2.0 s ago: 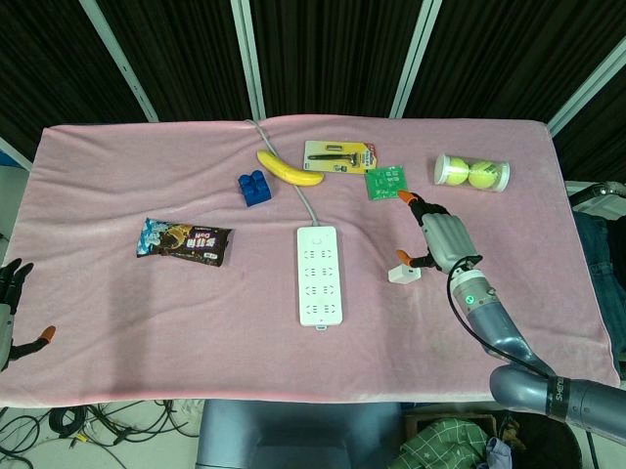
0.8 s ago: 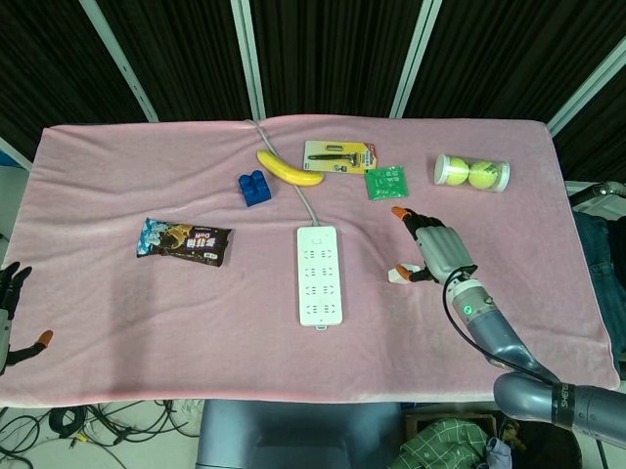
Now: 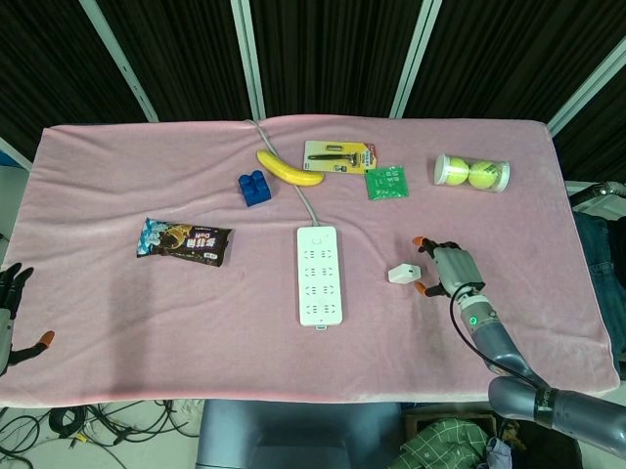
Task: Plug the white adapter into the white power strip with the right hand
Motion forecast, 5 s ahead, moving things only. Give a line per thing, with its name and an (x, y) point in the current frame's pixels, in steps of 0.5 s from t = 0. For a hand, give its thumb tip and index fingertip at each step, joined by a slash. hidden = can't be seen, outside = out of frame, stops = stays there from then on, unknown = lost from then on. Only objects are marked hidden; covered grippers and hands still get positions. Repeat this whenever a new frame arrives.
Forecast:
white adapter: (404, 274) (404, 274) (404, 274) (404, 275) (399, 274) (382, 271) (358, 275) (347, 278) (346, 278) (342, 280) (337, 281)
right robot hand: (416, 283)/(414, 241) (413, 287)/(410, 256) (405, 284)/(405, 260) (402, 283)/(403, 261) (396, 282)/(397, 262) (381, 279)/(377, 260) (357, 282)/(353, 263) (345, 286)/(340, 269) (344, 287)/(340, 268) (343, 289)/(337, 271) (338, 290)/(332, 272)

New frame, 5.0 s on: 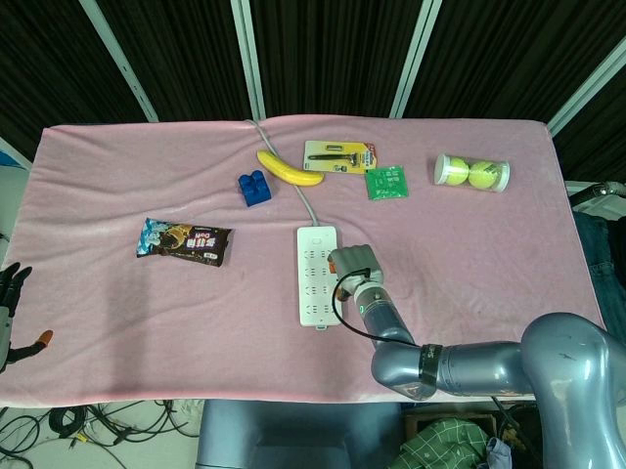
white adapter: (337, 281) (335, 282) (334, 283) (334, 283) (335, 281) (333, 284) (328, 288) (326, 289) (326, 291) (324, 293) (322, 296)
white power strip: (319, 276) (319, 276) (319, 276) (319, 276) (319, 276) (318, 278) (315, 280) (314, 281) (314, 282) stops
right robot hand: (338, 290)/(333, 272) (337, 291)/(331, 273) (335, 292)/(328, 274) (336, 292)/(329, 273) (337, 291)/(332, 272) (335, 293)/(329, 275) (330, 297)/(323, 278) (327, 298)/(320, 279) (326, 300)/(320, 281) (324, 302)/(317, 283) (322, 306)/(314, 287)

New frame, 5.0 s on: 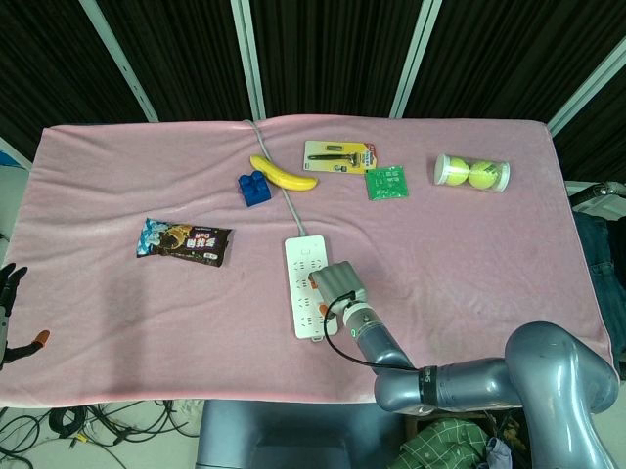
right robot hand: (322, 306)/(314, 287) (322, 307)/(314, 287) (324, 307)/(314, 285) (325, 308)/(314, 284) (329, 295)/(323, 279) (331, 288)/(330, 284) (326, 294)/(324, 290) (319, 296)/(317, 291) (313, 298)/(312, 293) (316, 298)/(314, 293) (325, 279)/(313, 237)

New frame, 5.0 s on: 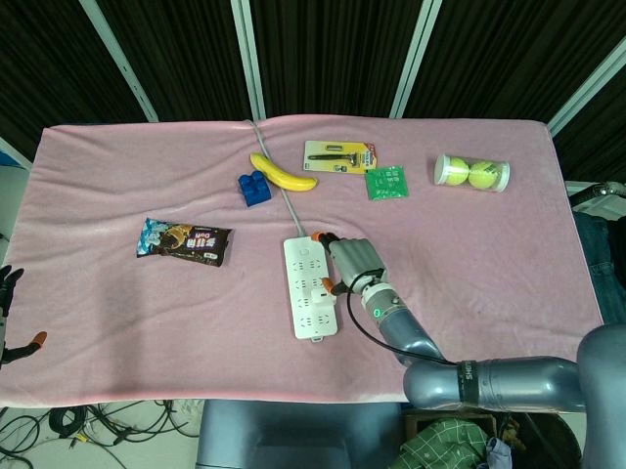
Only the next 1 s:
left robot hand: (45, 333)/(22, 270) (47, 331)/(25, 267) (53, 333)/(36, 268)
right robot hand: (325, 279)/(313, 237) (415, 271)/(407, 208) (491, 326)/(491, 267)

